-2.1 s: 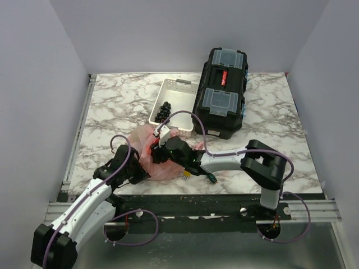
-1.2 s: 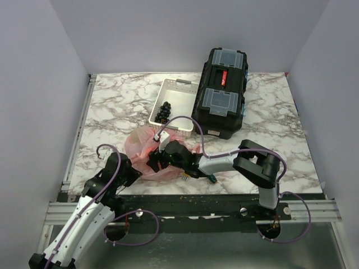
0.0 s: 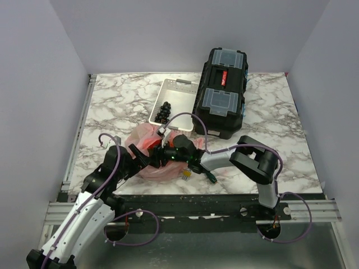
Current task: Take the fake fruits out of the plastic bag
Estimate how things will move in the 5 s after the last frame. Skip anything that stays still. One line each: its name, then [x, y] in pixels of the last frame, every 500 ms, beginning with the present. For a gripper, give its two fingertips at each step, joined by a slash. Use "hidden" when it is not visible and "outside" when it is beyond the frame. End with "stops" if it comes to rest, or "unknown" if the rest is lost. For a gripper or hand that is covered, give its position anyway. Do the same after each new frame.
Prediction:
pink plastic bag: [159, 152] [156, 154] [155, 154] [155, 155] [156, 155] [158, 154] [161, 155] [159, 154] [154, 152] [149, 150] [147, 148]
dark green avocado: hidden [151, 155] [149, 155] [149, 156] [149, 156] [150, 157] [144, 152] [142, 133] [160, 108] [167, 100] hidden
red apple: hidden hidden hidden hidden hidden [157, 150] hidden [165, 149] [159, 149] [150, 152] hidden
orange fruit: hidden [162, 150] hidden hidden hidden hidden hidden [173, 152] [173, 152] hidden hidden
light green apple: hidden hidden hidden hidden hidden hidden hidden hidden [147, 141] [135, 142] [129, 141]
robot's left gripper: [137, 167]/[149, 158] [132, 162]/[132, 162] [131, 165]/[131, 165] [132, 165]/[132, 165] [132, 165]/[132, 165] [134, 164]/[134, 164] [135, 163]/[135, 163] [131, 157]/[131, 157] [116, 140]/[116, 140] [104, 127]/[104, 127] [106, 126]/[106, 126]
robot's right gripper: [144, 163]/[148, 158] [150, 167]/[156, 161] [145, 153]/[153, 147] [143, 156]/[153, 149] [149, 157]/[155, 153] [151, 160]/[156, 155] [146, 154]/[150, 148] [137, 142]/[141, 136] [165, 107]/[172, 104] [166, 99]/[175, 97] [173, 105]/[181, 103]

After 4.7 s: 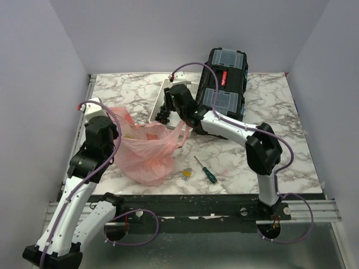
pink plastic bag: [147, 148] [147, 148] [148, 150] [145, 155] [144, 157] [151, 158] [157, 157] [159, 156] stops
red apple: hidden hidden [137, 154] [135, 155] [135, 157] hidden hidden [151, 159] [151, 158] [151, 156] [151, 154]
robot's left gripper: [108, 122]/[108, 122] [109, 125]/[109, 125] [120, 125]/[120, 125] [123, 140]/[123, 140] [126, 147]/[126, 147] [130, 151]/[130, 151] [134, 156]/[134, 156] stops
robot's right gripper: [169, 100]/[178, 98] [169, 106]/[183, 102] [168, 108]/[183, 103] [139, 163]/[145, 155] [135, 158]/[143, 151] [146, 170]/[153, 165] [156, 169]/[169, 159] [147, 156]/[162, 147] [148, 152]/[163, 143] [142, 155]/[155, 146] [145, 155]/[155, 147]

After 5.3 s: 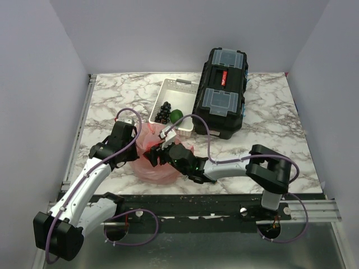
red apple: [151, 152] [151, 154] [158, 135] hidden hidden [167, 115] [165, 118] stops
robot's right gripper: [146, 153]/[157, 145] [147, 159]/[156, 150] [153, 139]/[165, 129] [167, 103]/[181, 100] [167, 107]/[179, 103] [167, 109]/[183, 104] [168, 107]/[186, 101] [168, 120]/[184, 112] [161, 166]/[167, 156] [153, 152]/[160, 146] [160, 150]/[171, 143]

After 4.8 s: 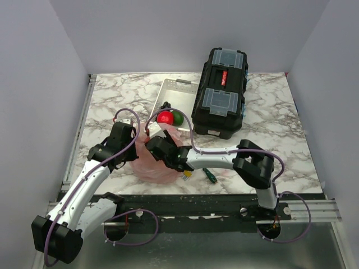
orange fruit: hidden hidden hidden [156, 148] [155, 150] [160, 137] [167, 97] hidden hidden hidden hidden
robot's right gripper: [156, 149]/[166, 142] [164, 154]/[178, 146] [161, 156]/[172, 148] [150, 155]/[161, 147] [147, 160]/[156, 149] [150, 144]/[161, 134] [156, 102]/[171, 97] [172, 100]/[185, 96] [177, 99]/[190, 95] [175, 101]/[190, 96] [169, 106]/[186, 100]

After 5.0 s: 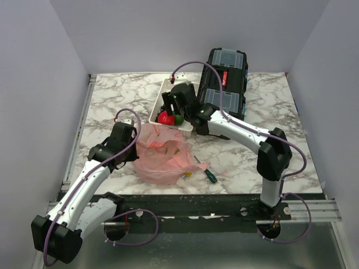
pink plastic bag: [165, 155] [165, 155] [164, 155] [161, 155] [158, 154] [157, 155] [156, 158] [154, 157] [153, 155] stops
robot's left gripper: [135, 154]/[135, 154] [135, 155]/[135, 155] [135, 155]/[135, 155] [135, 155]/[135, 155] [138, 153]/[138, 153] [156, 148]/[156, 148] [145, 158]/[145, 158] [138, 158]/[138, 158] stops
robot's right gripper: [169, 106]/[185, 101] [167, 130]/[179, 121] [162, 163]/[167, 154] [153, 159]/[159, 153] [148, 153]/[156, 148] [148, 155]/[161, 149] [147, 158]/[161, 149] [137, 153]/[151, 142] [131, 151]/[145, 141] [140, 148]/[152, 141] [144, 146]/[156, 138]

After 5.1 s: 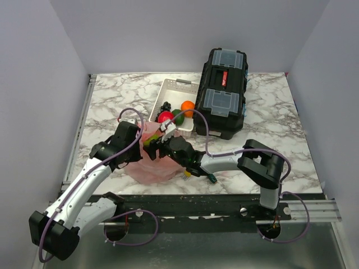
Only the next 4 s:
pink plastic bag: [154, 154] [143, 151] [126, 150] [127, 150] [124, 150] stops
light green apple: [151, 142] [158, 135] [166, 128] [162, 114] hidden hidden hidden [182, 92] [182, 92]
robot's left gripper: [139, 156]/[139, 156] [119, 146]/[119, 146] [93, 146]/[110, 139] [88, 145]/[107, 136] [120, 137]/[141, 140] [134, 137]/[153, 146] [135, 136]/[154, 146] [128, 133]/[148, 142] [104, 128]/[127, 134]
robot's right gripper: [145, 147]/[157, 139] [152, 142]/[164, 134] [160, 134]/[173, 126] [155, 120]/[170, 116] [166, 103]/[180, 101] [165, 107]/[180, 104] [164, 109]/[181, 105] [184, 109]/[203, 105] [218, 115]/[239, 112]

